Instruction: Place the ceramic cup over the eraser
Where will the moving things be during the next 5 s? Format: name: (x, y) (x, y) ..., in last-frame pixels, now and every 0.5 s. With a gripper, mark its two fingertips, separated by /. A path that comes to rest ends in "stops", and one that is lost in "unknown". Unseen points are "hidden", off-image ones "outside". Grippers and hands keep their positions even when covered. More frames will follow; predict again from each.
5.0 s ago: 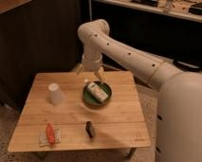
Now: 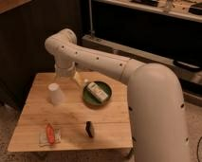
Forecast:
robot's right gripper: (77, 87)/(54, 83) (75, 87)/(52, 83) (74, 86)/(51, 84) (72, 87)/(49, 84) (70, 87)/(47, 85) (69, 87)/(46, 85) (68, 88)/(45, 86) (67, 89)/(45, 88) (67, 90)/(44, 88) (65, 89)/(43, 88) (64, 88)/(41, 87)

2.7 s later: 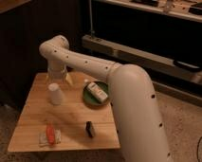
robot's right gripper: (68, 87)/(46, 85) (67, 88)/(45, 87) (67, 89)/(44, 88) (66, 89)/(44, 88) (64, 89)/(42, 88) (63, 88)/(41, 87) (63, 88)/(42, 88) (63, 88)/(41, 88) stops

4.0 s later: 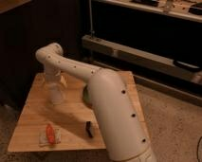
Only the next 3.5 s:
white cup: (56, 94) (57, 94) (59, 93) (60, 93) (61, 93) (63, 92) (64, 92) (65, 92)
robot's right gripper: (63, 88)/(41, 88) (63, 89)/(42, 88) (63, 90)/(42, 90) (62, 91)/(45, 91) (57, 91)/(51, 92) (57, 90)/(52, 90) (57, 87)/(53, 88) (60, 87)/(55, 87)

